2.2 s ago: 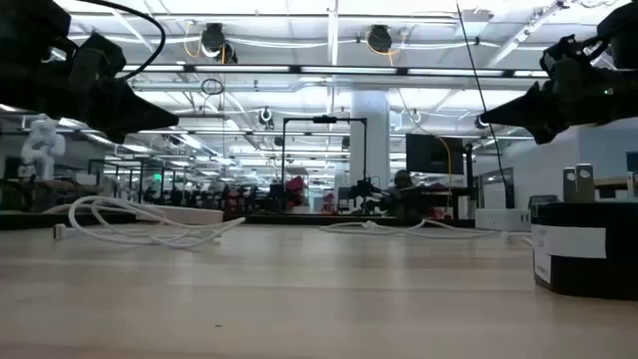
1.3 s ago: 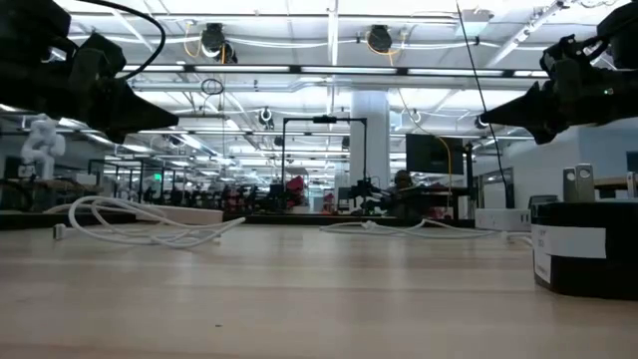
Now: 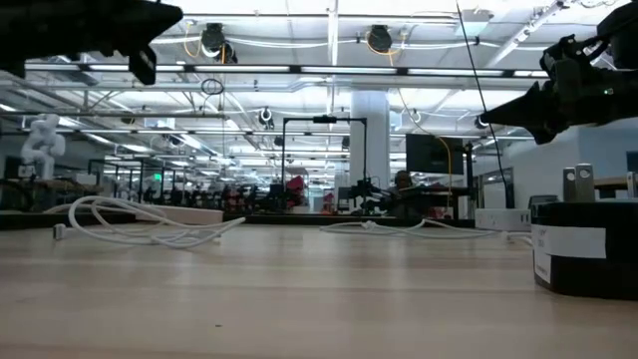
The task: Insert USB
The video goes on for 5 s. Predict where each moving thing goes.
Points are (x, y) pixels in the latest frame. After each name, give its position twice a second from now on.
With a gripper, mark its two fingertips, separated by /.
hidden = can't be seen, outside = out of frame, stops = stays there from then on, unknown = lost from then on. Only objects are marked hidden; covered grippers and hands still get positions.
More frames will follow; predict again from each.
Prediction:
white power strip: (178, 216) (178, 216) (178, 216) (184, 217) (191, 218) (209, 219) (232, 220) (255, 221) (258, 221) stops
robot's left gripper: (190, 19)/(189, 19) (239, 88)/(239, 88) (213, 155)/(213, 155) (194, 189)/(194, 189) (200, 214)/(200, 214) (243, 220)/(243, 220) (263, 220)/(263, 220) (273, 216)/(273, 216) (276, 214)/(276, 214) stops
robot's right gripper: (479, 119)/(479, 119) (479, 119)/(479, 119) (479, 119)/(479, 119) (479, 119)/(479, 119) (478, 106)/(478, 106) (478, 100)/(478, 100) (485, 77)/(485, 77) (487, 82)/(487, 82) (491, 123)/(491, 123) (569, 119)/(553, 147) outside/(609, 204)

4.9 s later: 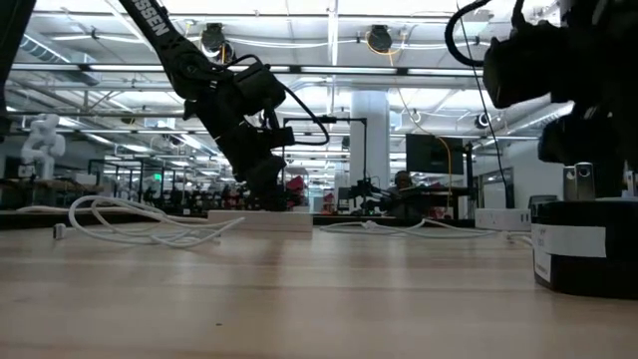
light blue USB charger: (631, 228) (628, 221) (575, 226) (556, 229) (549, 229) (549, 229) (549, 229) (549, 229) hidden hidden hidden
robot's right gripper: outside/(611, 206) outside/(630, 239) outside/(614, 263) (481, 241)/(480, 241) (471, 193)/(465, 203) (511, 141)/(499, 166) (532, 162)/(516, 190) (551, 196)/(531, 216) (565, 223)/(545, 234) (563, 180)/(521, 194) (615, 230)/(544, 229)

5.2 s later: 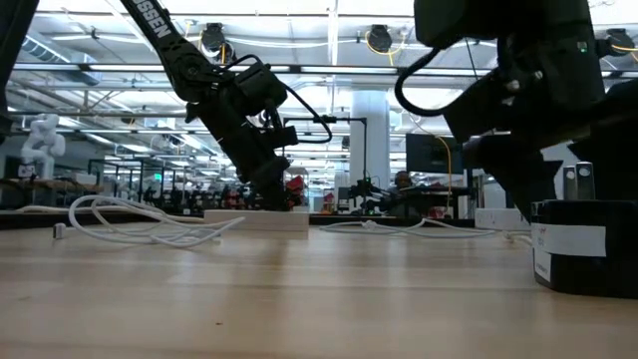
white power strip: (256, 221) (255, 221) (197, 219) (174, 217) (150, 214) (141, 213) stops
light blue USB charger: hidden (520, 225) (401, 181) (375, 197) (348, 213) (338, 219) (342, 224) (346, 228) (342, 228) (322, 228) (303, 227)
robot's left gripper: (285, 206)/(286, 207) (286, 206)/(286, 206) (297, 186)/(297, 186) (289, 163)/(289, 163) (271, 149)/(271, 149) (265, 156)/(265, 156) (267, 155)/(267, 155) (265, 156)/(265, 156) (249, 172)/(249, 172) (248, 172)/(248, 172) (224, 182)/(224, 182)
robot's right gripper: (613, 248)/(556, 243) (525, 237)/(510, 234) (389, 189)/(388, 193) (328, 206)/(333, 216) (315, 183)/(319, 192) (335, 176)/(327, 175) (342, 205)/(339, 204) (338, 182)/(347, 191) (385, 215)/(386, 217) (327, 198)/(328, 199) (286, 169)/(304, 185)

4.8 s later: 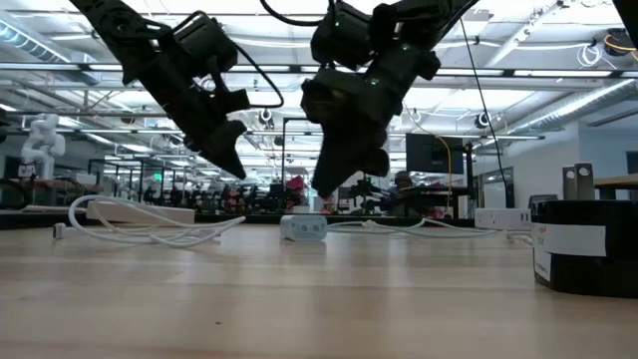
light blue USB charger: (303, 227) (303, 227) (276, 223) (262, 225) (261, 226) (256, 226) (240, 226) (234, 225) (233, 222) stops
robot's left gripper: (239, 175)/(239, 175) (222, 187)/(222, 187) (252, 208)/(252, 208) (240, 230)/(239, 229) (228, 230)/(228, 230) (253, 219)/(253, 219) (217, 204)/(217, 204) (254, 228)/(254, 228) (243, 186)/(243, 186) (198, 177)/(198, 177) (178, 183)/(179, 183)
robot's right gripper: (308, 182)/(316, 191) (316, 189)/(330, 201) (322, 229)/(326, 232) (312, 214)/(320, 217) (293, 202)/(299, 206) (295, 210)/(300, 211) (293, 218)/(298, 221) (300, 226)/(304, 228) (279, 190)/(277, 191) (261, 208)/(252, 200) (247, 230)/(241, 226)

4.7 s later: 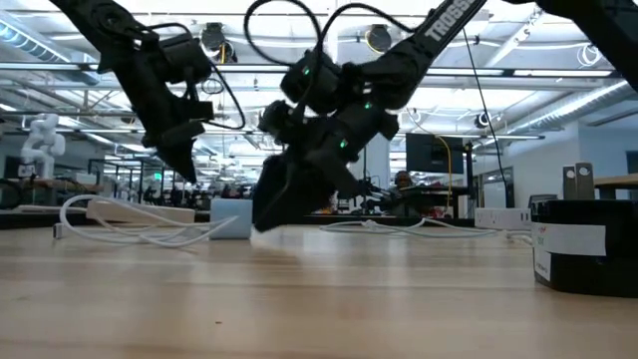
white power strip: (141, 213) (141, 213) (141, 213) (141, 213) (188, 217) (235, 221) (255, 222) (274, 223) (283, 223) stops
light blue USB charger: (231, 218) (229, 218) (227, 219) (269, 155) (308, 138) (347, 122) (330, 152) (314, 182) (310, 195) (314, 196) (315, 196)
robot's left gripper: (189, 180)/(189, 180) (176, 183)/(177, 183) (166, 186)/(167, 186) (142, 195)/(143, 196) (165, 214)/(166, 214) (234, 211)/(234, 211) (276, 215)/(276, 215) (277, 214)/(277, 214) stops
robot's right gripper: (253, 229)/(243, 222) (240, 207)/(236, 210) (227, 224)/(226, 224) (274, 154)/(273, 156) (320, 114)/(318, 117) (350, 126)/(348, 130) (315, 161)/(315, 163) (308, 199)/(309, 200) (309, 215)/(311, 215) (309, 218)/(313, 218) (313, 207)/(316, 208)

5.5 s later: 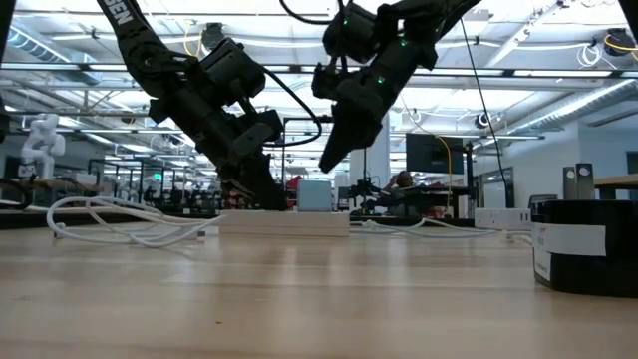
light blue USB charger: (314, 196) (309, 184) (303, 171) (268, 195) (224, 234) (224, 234) (227, 234) (246, 234) (281, 234) stops
coiled white USB cable: (133, 222) (133, 222) (133, 222) (127, 222) (119, 222) stops
robot's right gripper: (322, 169)/(325, 173) (329, 202)/(328, 204) (320, 196)/(321, 199) (320, 192)/(320, 192) (316, 148)/(308, 159) (249, 150)/(243, 167) (220, 209)/(216, 207) (216, 249)/(212, 239) (248, 200)/(244, 201) (263, 200)/(271, 204) (280, 238)/(283, 231)

